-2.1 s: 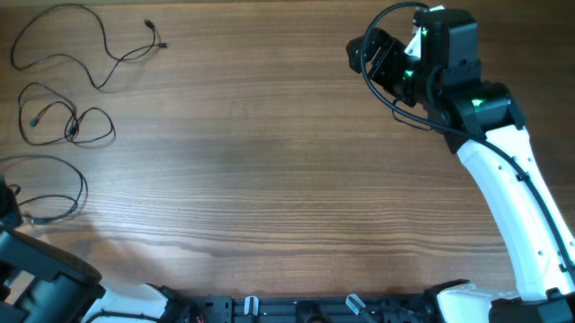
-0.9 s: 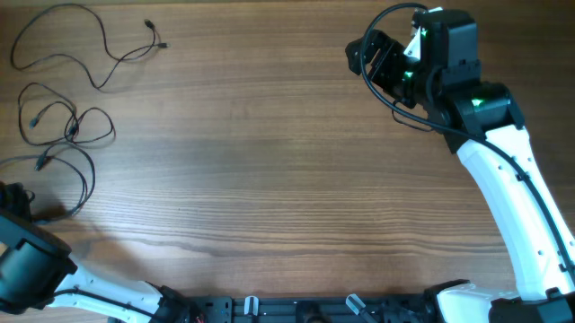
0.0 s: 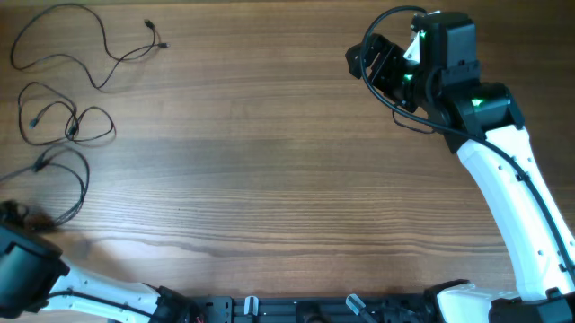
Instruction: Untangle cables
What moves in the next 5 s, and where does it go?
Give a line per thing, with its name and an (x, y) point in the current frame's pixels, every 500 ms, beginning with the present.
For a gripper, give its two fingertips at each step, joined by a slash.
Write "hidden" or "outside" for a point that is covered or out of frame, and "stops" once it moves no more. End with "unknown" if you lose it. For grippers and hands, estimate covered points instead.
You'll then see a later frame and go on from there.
black USB cable: (51, 185) (45, 194) (45, 195) (45, 196) (44, 200) (43, 203) (42, 204) hidden hidden hidden hidden
robot's left gripper: (17, 240)/(17, 240) outside/(1, 194) (54, 154)/(72, 115) (44, 184)/(53, 150) (61, 184)/(64, 174) (57, 202)/(65, 173) (50, 117)/(71, 70) (76, 149)/(119, 113) (82, 160)/(125, 124) stops
robot's right gripper: (350, 53)/(386, 78) (350, 53)/(386, 78) (350, 55)/(386, 80) (350, 54)/(386, 79) (350, 54)/(386, 79) (350, 54)/(386, 79) (349, 56)/(384, 81) (425, 141)/(477, 152) (424, 169)/(476, 179) (425, 170)/(476, 180) (441, 163)/(496, 170)

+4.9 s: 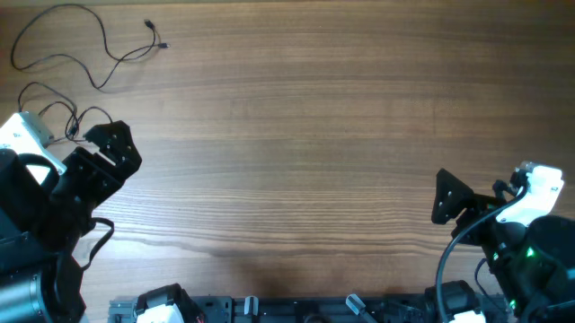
robot's left gripper: (82, 161)/(125, 125) (82, 161)/(125, 125) (82, 161)/(125, 125) (82, 161)/(125, 125) (82, 161)/(125, 125) (89, 164)/(134, 130) (104, 207)/(155, 183) (131, 199)/(183, 192) (145, 186)/(195, 183) (154, 168)/(201, 167) (160, 172)/(205, 171)
robot's right gripper: (440, 173)/(494, 184) (416, 161)/(469, 158) (406, 166)/(459, 157) (410, 167)/(461, 161) stops

